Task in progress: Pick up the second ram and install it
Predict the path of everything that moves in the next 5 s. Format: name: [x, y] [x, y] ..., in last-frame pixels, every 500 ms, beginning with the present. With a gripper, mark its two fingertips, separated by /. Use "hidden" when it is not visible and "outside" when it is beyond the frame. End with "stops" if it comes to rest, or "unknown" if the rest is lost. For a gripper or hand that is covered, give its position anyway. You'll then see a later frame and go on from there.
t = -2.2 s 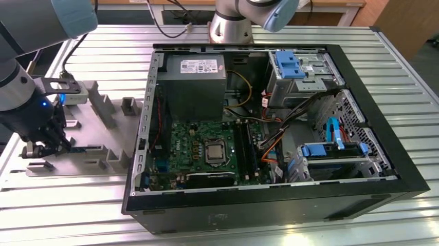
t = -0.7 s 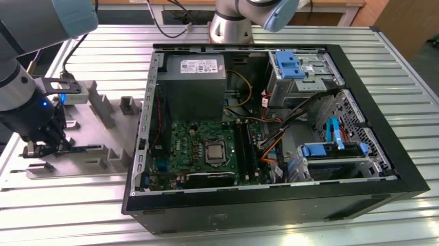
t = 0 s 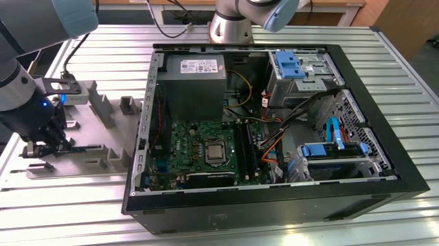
blue RAM stick: [74, 150] [74, 150] [72, 148] [67, 143] [61, 138] [55, 132] [49, 126] [42, 120] [35, 113] [29, 106] [22, 100]
gripper: [73, 156]/[73, 157] [74, 156]/[73, 157] [72, 154]/[71, 155] [67, 150]/[67, 150] [62, 145]/[61, 145] [56, 139]/[56, 139] [50, 133]/[49, 133] [43, 126]/[43, 127] [36, 119]/[35, 119] [28, 111]/[27, 112] [21, 104]/[21, 105]

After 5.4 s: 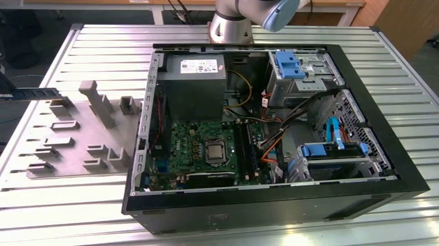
blue RAM stick: [17, 94] [19, 94] [27, 94] [39, 94] [56, 93] [68, 92] [72, 91] [71, 90] [79, 90] [90, 89] [103, 89]
gripper: [21, 104]/[21, 105] [22, 104]/[22, 105] [33, 104]/[32, 104] [46, 103]/[46, 104] [60, 103]/[60, 103] [75, 102]/[74, 103] [77, 101]/[76, 101] [76, 100]/[76, 100] [80, 99]/[80, 100] [94, 99]/[93, 99] [108, 98]/[108, 99]

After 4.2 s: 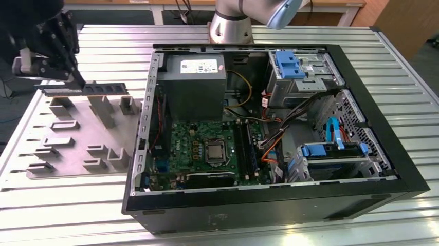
blue RAM stick: [82, 90] [95, 89] [108, 89] [122, 88] [138, 88] [152, 88] [166, 88] [177, 88] [188, 89] [199, 89] [210, 90]
gripper: [85, 99]/[85, 100] [99, 99]/[99, 99] [113, 98]/[113, 99] [127, 98]/[127, 98] [141, 97]/[141, 98] [154, 97]/[154, 97] [168, 96]/[168, 97] [181, 96]/[181, 97] [195, 95]/[195, 96] [208, 95]/[208, 96] [214, 96]/[214, 97]

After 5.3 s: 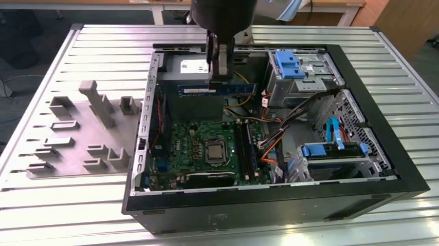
blue RAM stick: [217, 90] [218, 94] [218, 98] [218, 102] [218, 106] [217, 109] stops
gripper: [215, 98]/[215, 99] [216, 102]/[216, 103] [216, 106]/[216, 106] [216, 109]/[216, 110] [216, 113]/[216, 114] [216, 116]/[216, 117] stops

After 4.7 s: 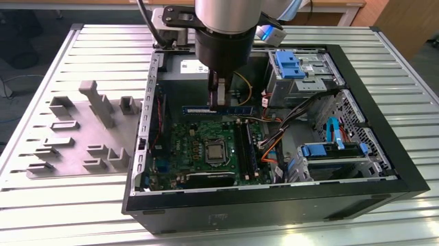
blue RAM stick: [218, 111] [219, 111] [219, 111] [220, 112] [220, 112] [221, 113] [222, 114] [223, 115] stops

